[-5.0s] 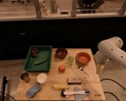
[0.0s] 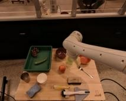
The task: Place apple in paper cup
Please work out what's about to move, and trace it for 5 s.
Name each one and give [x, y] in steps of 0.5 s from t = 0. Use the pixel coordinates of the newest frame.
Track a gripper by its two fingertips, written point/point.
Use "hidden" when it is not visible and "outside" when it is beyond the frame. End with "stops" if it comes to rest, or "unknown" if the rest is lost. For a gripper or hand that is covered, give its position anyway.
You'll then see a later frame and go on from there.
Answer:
red apple: [62, 69] [62, 69] [62, 69] [62, 69] [62, 69] [62, 69] [62, 69] [63, 69] [62, 68] [61, 67] [61, 66]
robot's right gripper: [78, 65]/[67, 57] [76, 65]/[65, 57] [74, 66]/[63, 58] [72, 68]/[61, 60] [70, 69]/[59, 62] [70, 70]/[59, 64] [69, 72]/[58, 66] [66, 71]/[61, 68] [64, 69]/[63, 68] [63, 67]/[62, 67] [60, 66]/[60, 66]

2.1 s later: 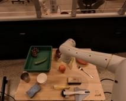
red apple: [62, 69] [62, 69] [62, 69] [62, 68] [62, 68] [61, 67] [61, 66] [59, 67] [57, 68] [56, 68] [54, 69]
robot's right gripper: [70, 69]/[59, 63] [69, 71]/[58, 64] [69, 72]/[58, 66] [66, 71]/[62, 68] [64, 69]/[63, 68] [63, 67]/[62, 67] [60, 66]/[60, 66] [58, 66]/[57, 66] [55, 66]/[54, 66] [51, 66]/[51, 66] [50, 67]/[49, 67]

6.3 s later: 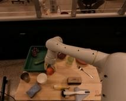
red apple: [50, 71] [50, 71] [46, 71] [44, 73] [43, 74] [42, 75] [42, 77] [42, 78] stops
robot's right gripper: [48, 71]/[48, 71] [48, 71]/[47, 71] [44, 72]/[43, 71] [42, 73]/[41, 73] [41, 75]/[38, 75] [46, 76]/[33, 75] [48, 76]/[32, 75] [48, 75]/[32, 74] [49, 74]/[34, 73] [50, 73]/[34, 72] [50, 73]/[34, 72]

